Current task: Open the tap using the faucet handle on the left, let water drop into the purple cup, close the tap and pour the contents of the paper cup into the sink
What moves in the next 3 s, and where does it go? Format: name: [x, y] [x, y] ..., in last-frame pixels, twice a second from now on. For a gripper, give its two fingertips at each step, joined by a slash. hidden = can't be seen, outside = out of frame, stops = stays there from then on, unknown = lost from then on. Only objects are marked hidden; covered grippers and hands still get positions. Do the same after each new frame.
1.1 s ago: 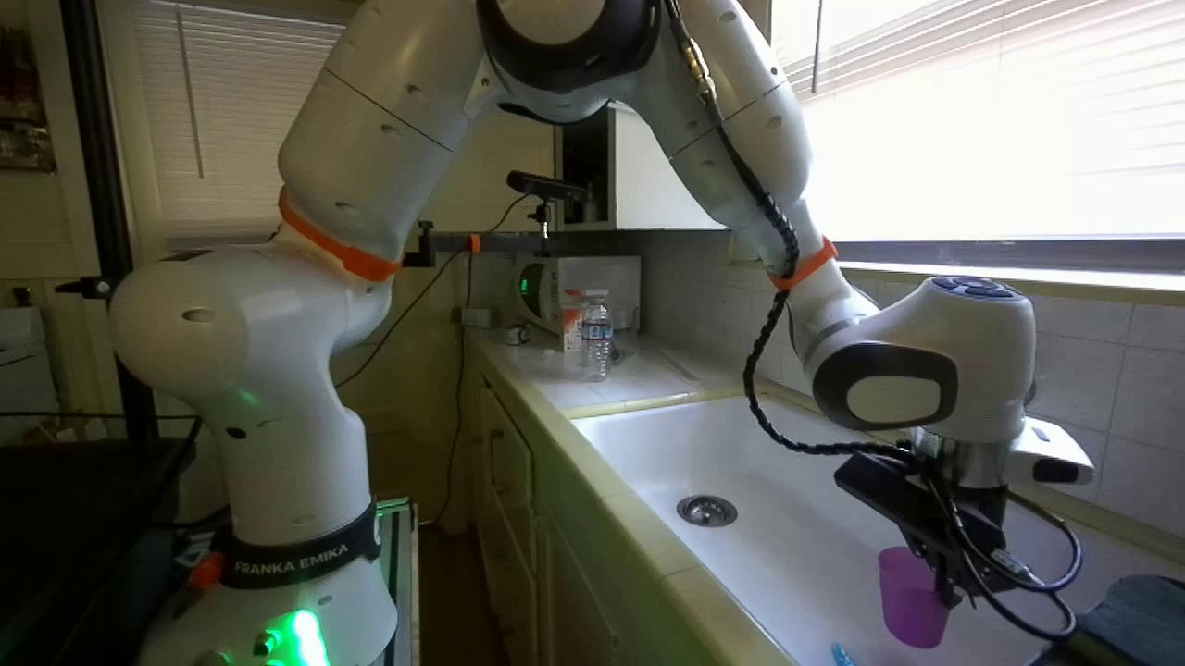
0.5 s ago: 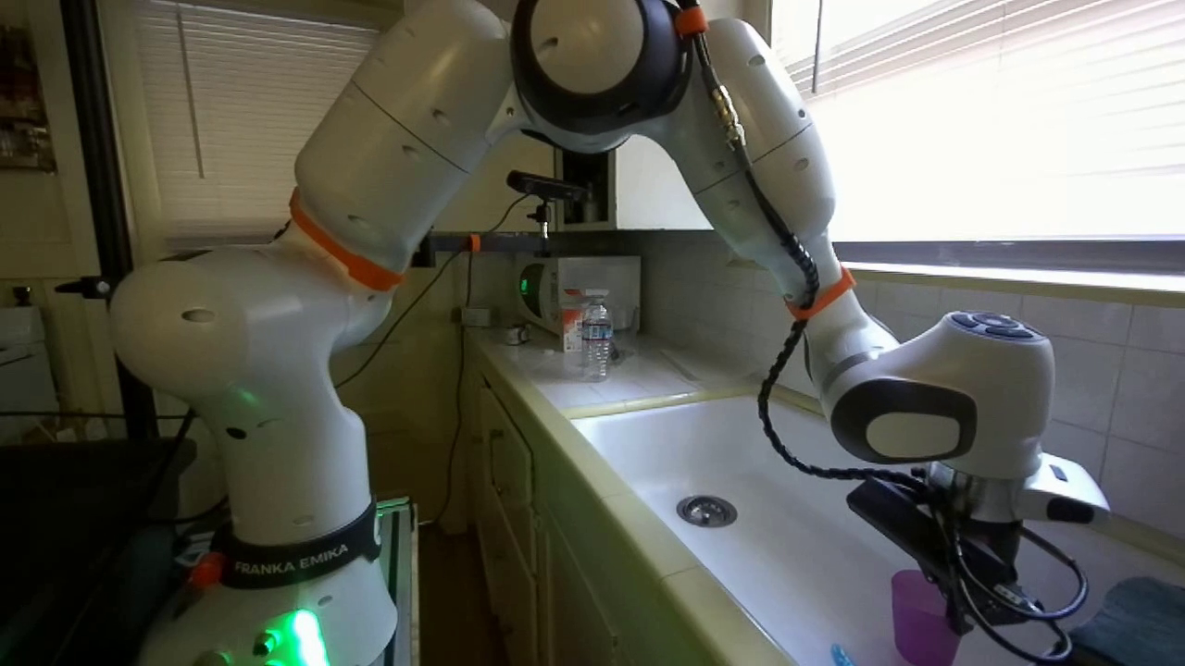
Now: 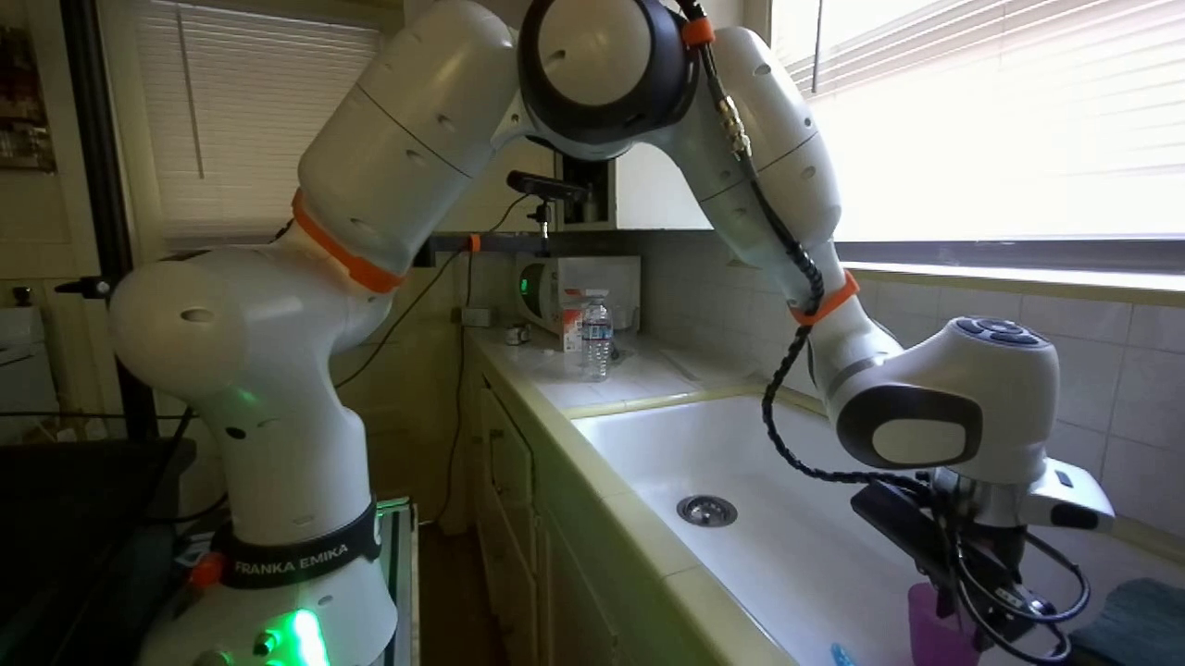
gripper: [979, 645]/[946, 618] [998, 637]/[926, 578] [992, 623]/[920, 564] [993, 593]/[923, 537] [983, 560]/[912, 509] [992, 533]/[912, 489] [983, 505]/[899, 467]

